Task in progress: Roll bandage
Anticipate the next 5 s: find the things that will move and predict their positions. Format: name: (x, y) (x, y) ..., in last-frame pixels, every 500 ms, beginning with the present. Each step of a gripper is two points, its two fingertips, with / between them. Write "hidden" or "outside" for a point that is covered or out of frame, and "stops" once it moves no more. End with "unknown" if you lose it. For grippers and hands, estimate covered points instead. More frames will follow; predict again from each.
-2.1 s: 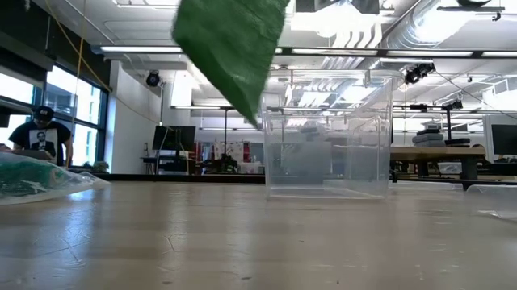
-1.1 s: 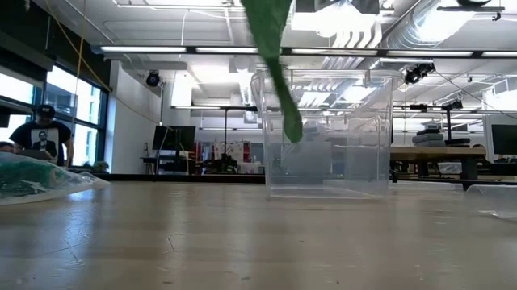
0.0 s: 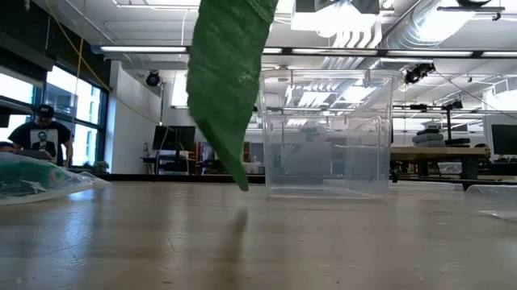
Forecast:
green bandage: (229, 74) (217, 83) (238, 72) (217, 90) (219, 90) (207, 81) (208, 67) (210, 69) (202, 67) (228, 69) (279, 74)

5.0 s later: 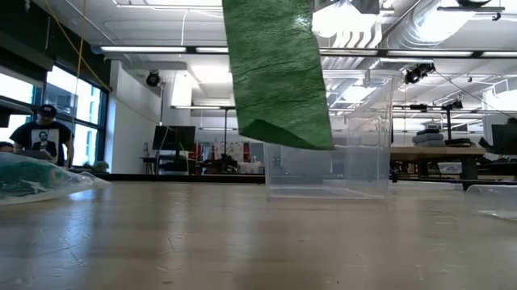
green bandage: (279, 74) (283, 72) (273, 62) (273, 70) (282, 68) (292, 67) (315, 65) (312, 48) (307, 43) (308, 60) (307, 61)
robot's left gripper: outside outside outside outside outside outside outside outside outside (319, 8)/(320, 8) (313, 88)/(313, 88)

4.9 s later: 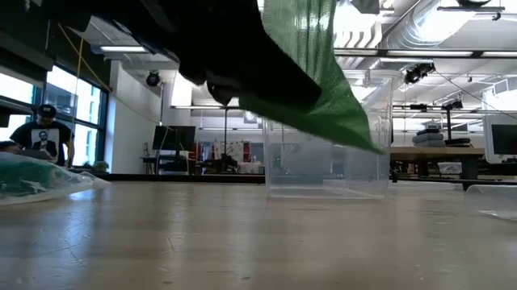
green bandage: (309, 74) (256, 37) (245, 18) (250, 29) (293, 28) (307, 40) (331, 39) (360, 33) (369, 31) (372, 30) (363, 28)
robot's left gripper: (316, 100)/(316, 100) (224, 98)/(224, 98) outside (223, 66)/(203, 14) (295, 11)/outside (312, 38)/(311, 21) (319, 23)/(324, 4) outside outside outside outside

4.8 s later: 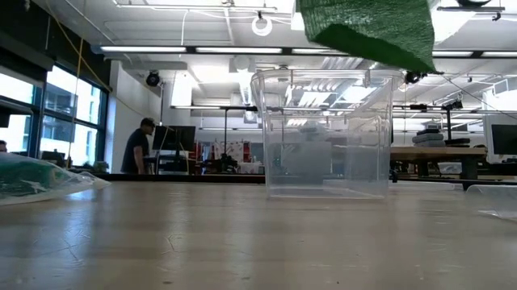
green bandage: (372, 27) (350, 29) (322, 34) (306, 30) (303, 30) (333, 16) (346, 14) (334, 17) (321, 20) (308, 24) (287, 33)

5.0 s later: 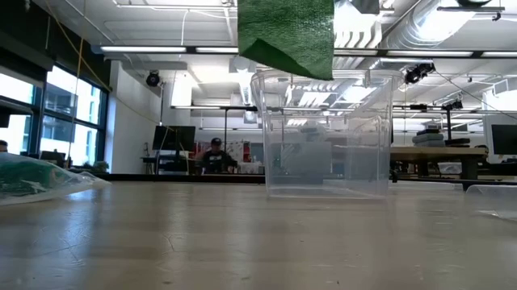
green bandage: (287, 33) (285, 27) (314, 9) (317, 3) hidden hidden hidden (404, 12) (429, 4) hidden (333, 24)
robot's right gripper: outside outside outside outside outside outside outside outside outside outside (298, 6)/(298, 6)

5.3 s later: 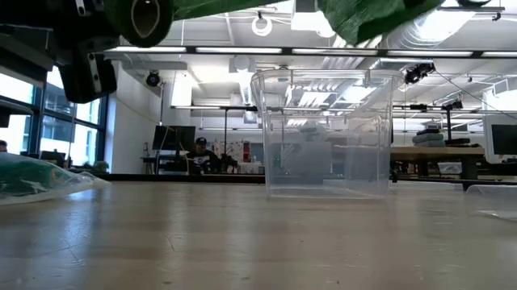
green bandage: (258, 10) (141, 12) (380, 6) (420, 20) (390, 12) (351, 13) hidden (246, 19) (252, 17) (256, 19) (258, 18)
robot's left gripper: (157, 16)/outside (150, 19)/outside outside outside outside outside outside outside outside outside outside
robot's right gripper: outside outside outside (421, 55)/(390, 77) (352, 35)/(347, 42) outside/(311, 9) outside outside outside outside outside

